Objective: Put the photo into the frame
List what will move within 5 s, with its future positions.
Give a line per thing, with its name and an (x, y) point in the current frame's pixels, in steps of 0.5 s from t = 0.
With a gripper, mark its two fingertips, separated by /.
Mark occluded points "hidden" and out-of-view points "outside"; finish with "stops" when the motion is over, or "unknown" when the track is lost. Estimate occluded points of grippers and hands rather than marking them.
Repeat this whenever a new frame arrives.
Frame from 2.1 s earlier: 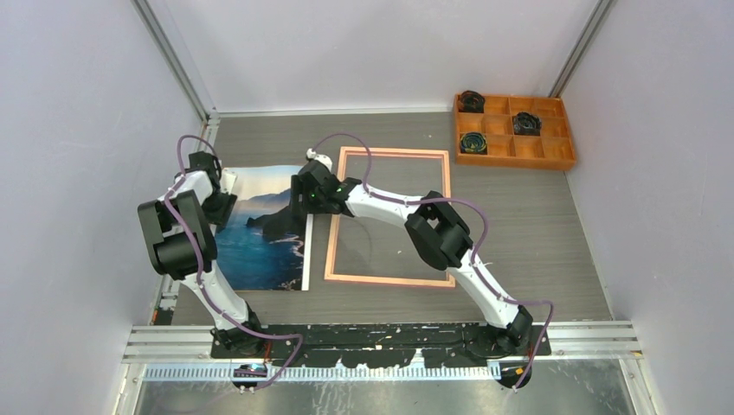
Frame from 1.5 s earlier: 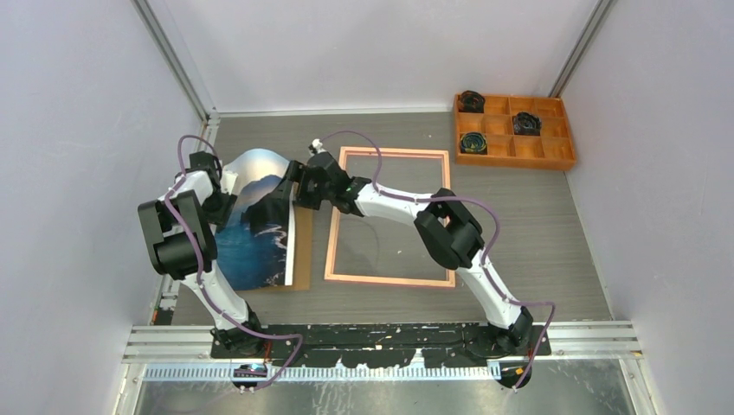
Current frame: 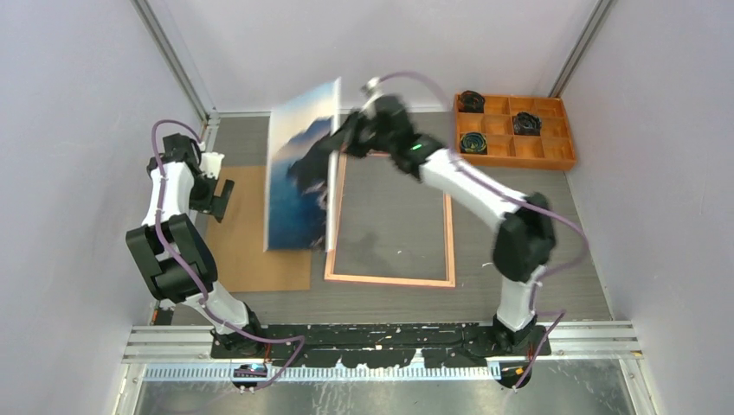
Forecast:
seascape photo with white back: (302, 170) (403, 183) (438, 188) (425, 186) (485, 166) (472, 200) (428, 219) (402, 220) stops
robot's left gripper: (186, 213)/(220, 220) (193, 215)/(226, 220) (197, 223)/(230, 228) stops
robot's right gripper: (325, 146)/(325, 146) (450, 112)/(450, 112) (431, 172)/(431, 172) (397, 161)/(397, 161) (529, 110)/(530, 110) (440, 160)/(440, 160) (395, 182)/(395, 182) (377, 177)/(377, 177) (372, 179)/(372, 180) (367, 191)/(367, 191) (372, 184)/(372, 184)

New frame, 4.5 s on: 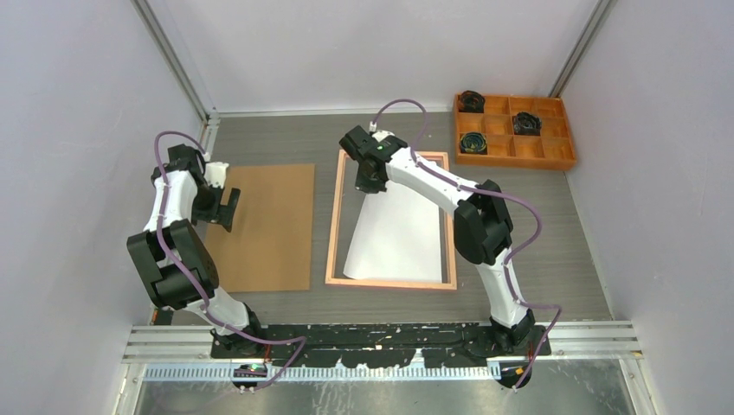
brown backing board: (260, 227) (260, 227) (260, 227) (260, 227) (260, 227) (260, 227) (260, 226) (258, 225) (251, 217) (234, 208) (243, 211)
robot's left gripper: (197, 224)/(230, 229) (197, 225)/(230, 230) (196, 225)/(229, 230) (192, 227)/(226, 232) (176, 226)/(211, 230) (165, 232)/(199, 236) (167, 234)/(200, 239) (173, 234)/(202, 239) (175, 235)/(200, 240) (175, 237)/(200, 243) (183, 238)/(209, 243)
robot's right gripper: (368, 191)/(368, 191) (372, 184)/(372, 184) (353, 192)/(385, 192) (342, 192)/(374, 193) (320, 188)/(351, 192) (291, 216)/(320, 220) (287, 216)/(317, 222) (281, 212)/(308, 223) (282, 192)/(301, 210) (254, 167)/(261, 190) (252, 198)/(260, 212)

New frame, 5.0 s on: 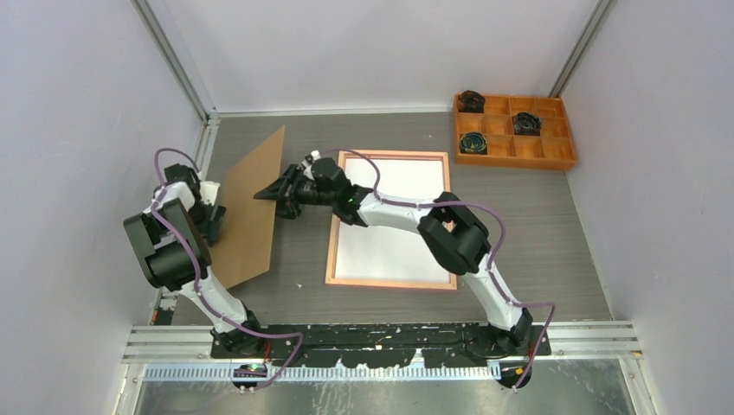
brown backing board: (243, 211) (263, 198) (296, 127) (306, 155) (284, 157) (275, 164) (273, 177) (272, 191) (266, 208) (261, 208) (263, 191)
robot's left gripper: (184, 238)/(212, 244) (202, 214)/(232, 221) (238, 165)/(263, 194) (266, 174)/(280, 209) (267, 194)/(275, 229) (267, 198)/(271, 212) (264, 196)/(265, 198) (267, 202)/(267, 203) (268, 219)/(268, 220) (269, 222)/(269, 223) (260, 171)/(272, 212)
robot's right gripper: (255, 199)/(262, 210) (279, 204)/(280, 204) (319, 116)/(320, 116) (324, 155)/(325, 155) (308, 151)/(308, 151) (299, 167)/(299, 167) (301, 166)/(317, 185) (355, 202)/(373, 179) (335, 232)/(342, 196) (318, 227)/(323, 200) (314, 204)/(314, 204)

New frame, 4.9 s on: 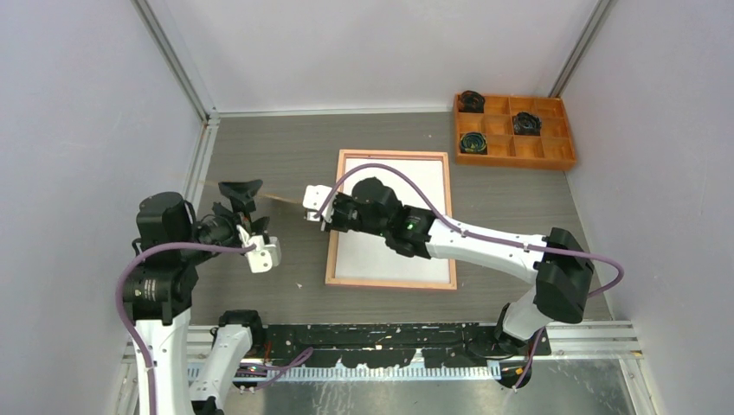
brown backing board: (259, 195) (297, 157) (333, 169) (358, 192) (371, 216) (375, 225) (379, 225) (381, 224) (379, 225) (366, 230) (374, 221)
robot's left gripper: (263, 179)/(270, 215) (222, 115)/(259, 152) (216, 140)/(253, 165) (245, 177)/(272, 194) (272, 198)/(293, 213) (285, 210)/(304, 228) (303, 205)/(320, 221) (307, 203)/(324, 218) (310, 203)/(328, 218) (300, 197)/(318, 211) (292, 195)/(312, 207)
robot's right gripper: (315, 206)/(315, 206) (333, 178)/(333, 178) (380, 155)/(380, 155) (405, 183)/(405, 183) (409, 208)/(409, 208) (411, 217)/(411, 217) (416, 214)/(416, 214) (421, 212)/(421, 212) (418, 213)/(419, 213) (402, 218)/(402, 218) (408, 194)/(408, 194)

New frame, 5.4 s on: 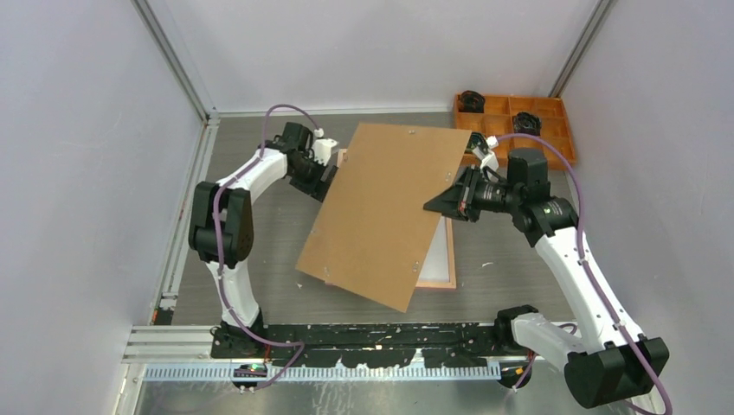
seascape photo with white back: (392, 218) (392, 218) (392, 218) (386, 220) (370, 225) (363, 227) (356, 229) (351, 230) stops
brown backing board: (384, 211) (398, 245) (398, 246) (395, 246) (388, 244) (377, 233) (365, 222) (357, 217) (354, 223) stops
light wooden picture frame: (392, 218) (392, 218) (392, 218) (386, 220) (370, 225) (363, 227) (356, 229) (351, 230) stops
robot's left gripper: (313, 192)/(331, 202) (325, 200)/(338, 206) (328, 200)/(342, 206) (330, 205)/(336, 207) (304, 204)/(310, 208) (288, 194)/(306, 204) (259, 210)/(276, 218) (261, 223)/(277, 231) (263, 223)/(278, 232) (271, 224)/(284, 233) (271, 225)/(281, 233)
robot's right gripper: (426, 207)/(426, 207) (437, 237)/(437, 238) (437, 239)/(437, 239) (436, 238)/(436, 238) (427, 231)/(427, 231) (411, 215)/(411, 216) (400, 211)/(400, 211) (390, 211)/(390, 212) (392, 222)/(392, 222) (388, 225)/(388, 225) (385, 224)/(386, 225)

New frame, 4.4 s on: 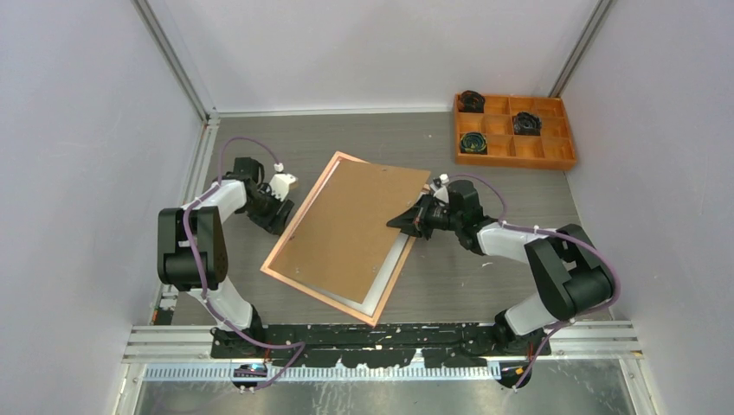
robot's left gripper: (271, 224)/(284, 233) (271, 225)/(282, 233) (270, 229)/(280, 236) (273, 236)/(283, 243) (272, 237)/(281, 243) (272, 236)/(281, 242) (272, 235)/(282, 241) (273, 233)/(282, 239) (276, 231)/(285, 237) (271, 225)/(282, 232) (267, 240)/(277, 248)
robot's right gripper: (388, 225)/(388, 225) (386, 225)/(386, 225) (382, 214)/(387, 218) (381, 220)/(408, 231) (388, 218)/(417, 226) (387, 215)/(411, 224) (390, 214)/(412, 223) (389, 212)/(409, 222) (384, 210)/(403, 221) (391, 193)/(418, 205) (413, 208)/(435, 227)

